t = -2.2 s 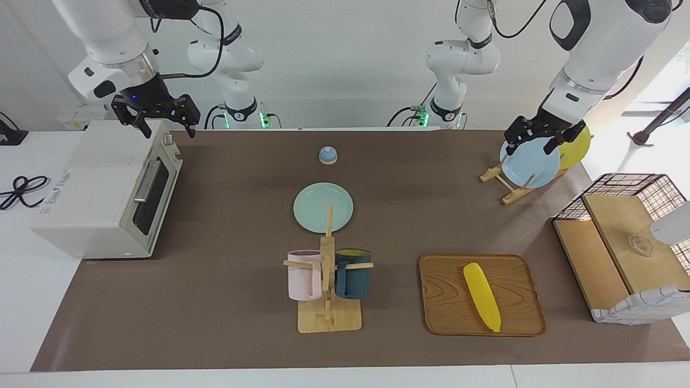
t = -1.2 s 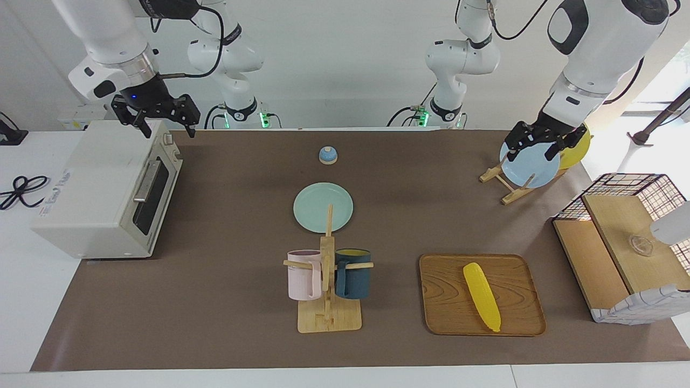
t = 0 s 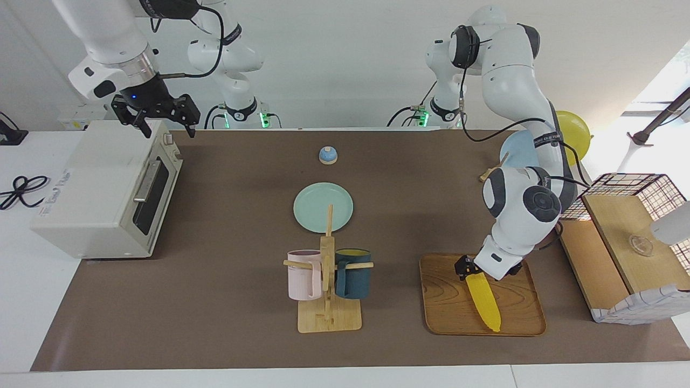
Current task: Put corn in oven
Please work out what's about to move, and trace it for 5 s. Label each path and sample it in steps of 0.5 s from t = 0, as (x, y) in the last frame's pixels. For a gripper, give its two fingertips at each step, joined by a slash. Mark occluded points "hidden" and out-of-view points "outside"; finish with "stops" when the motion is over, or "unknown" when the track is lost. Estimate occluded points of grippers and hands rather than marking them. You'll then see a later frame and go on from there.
yellow corn cob: (482, 296) (482, 296) (481, 296) (481, 288) (459, 254) (396, 206) (352, 196) (334, 201) (328, 208) (324, 206) (321, 205)
toaster oven door with glass window: (153, 194) (153, 194) (153, 194) (153, 194) (153, 194) (153, 194) (153, 194) (155, 195) (160, 197) (168, 201) (177, 207)
robot's left gripper: (465, 279)/(496, 279) (464, 287)/(497, 288) (464, 290)/(494, 290) (468, 288)/(487, 288) (452, 247)/(471, 245) (381, 200)/(399, 198) (338, 191)/(355, 190) (319, 203)/(335, 202) (316, 204)/(332, 203) (312, 203)/(337, 202) (357, 209)/(386, 206)
robot's right gripper: (150, 135)/(190, 135) (150, 135)/(190, 135) (158, 143)/(186, 142) (149, 168)/(150, 168) (142, 176)/(143, 176) (144, 180)/(144, 180) (146, 181)/(147, 181) (148, 181)/(149, 181) (168, 185)/(168, 185) (187, 192)/(187, 192) (204, 203)/(204, 203)

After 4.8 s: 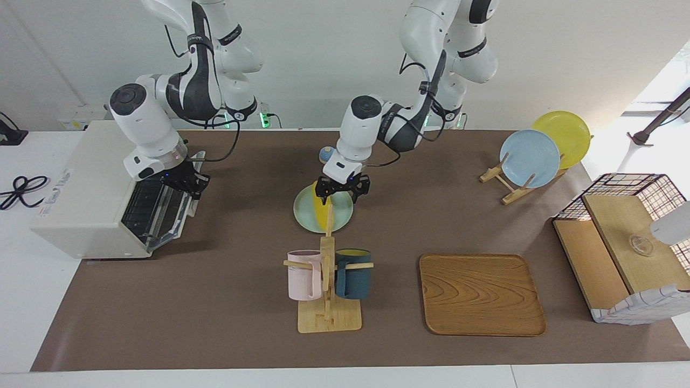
yellow corn cob: (321, 205) (321, 205) (321, 205) (321, 205) (321, 205) (321, 205) (321, 205) (321, 205) (321, 205) (316, 196) (289, 201)
light green plate: (323, 207) (323, 207) (323, 207) (323, 207) (323, 207) (323, 207) (323, 207) (323, 207) (323, 207) (318, 199) (291, 205)
toaster oven door with glass window: (174, 205) (181, 210) (184, 212) stops
robot's left gripper: (327, 206)/(354, 204) (419, 213)/(449, 209) (479, 197)/(512, 195) (499, 167)/(535, 167) (505, 162)/(540, 161) stops
robot's right gripper: (197, 198)/(197, 198) (211, 209)/(212, 209) (216, 213)/(216, 213) (220, 219)/(220, 219) (244, 215)/(245, 215) (281, 196)/(291, 197) (330, 183)/(353, 183) (341, 198)/(357, 198) (343, 198)/(357, 198) (344, 200)/(347, 200) (319, 200)/(320, 200)

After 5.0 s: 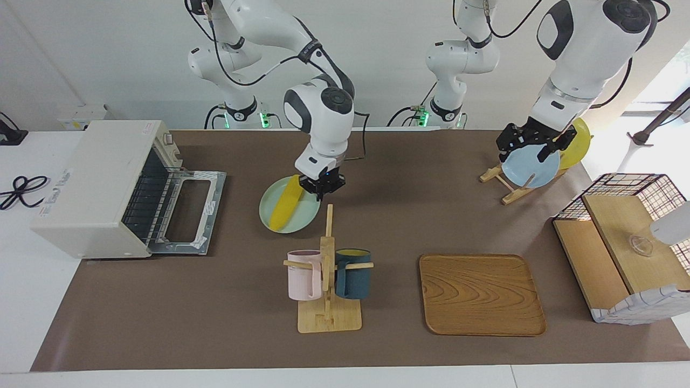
yellow corn cob: (288, 202) (229, 189) (170, 196) (146, 200) (145, 197) (146, 196) stops
light green plate: (290, 205) (231, 190) (172, 195) (148, 198) (147, 196) stops
robot's right gripper: (318, 200)/(318, 200) (265, 189)/(266, 189) (194, 194)/(195, 194) (176, 198)/(177, 198) (176, 196)/(177, 196) (174, 197)/(180, 197) (186, 197)/(191, 197) (226, 218)/(226, 218) (227, 221)/(228, 221) (220, 220)/(221, 220) (215, 214)/(215, 214)

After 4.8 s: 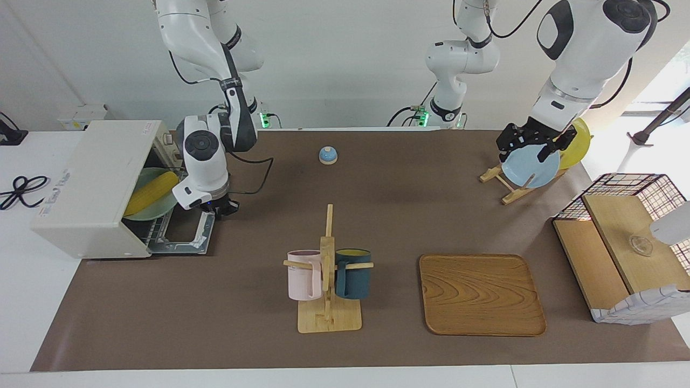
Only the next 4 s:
yellow corn cob: (151, 194) (142, 190) (135, 190) hidden hidden hidden hidden hidden hidden
light green plate: (150, 194) (140, 192) (132, 192) hidden hidden hidden hidden hidden hidden
toaster oven door with glass window: (187, 212) (175, 205) (161, 197) (156, 195) stops
robot's right gripper: (218, 218)/(218, 218) (200, 201)/(200, 201) (172, 189)/(172, 189) (157, 184)/(158, 184) (149, 178)/(149, 178) (153, 163)/(155, 163) (157, 152)/(177, 151) (155, 148)/(195, 145) (152, 147)/(192, 145)

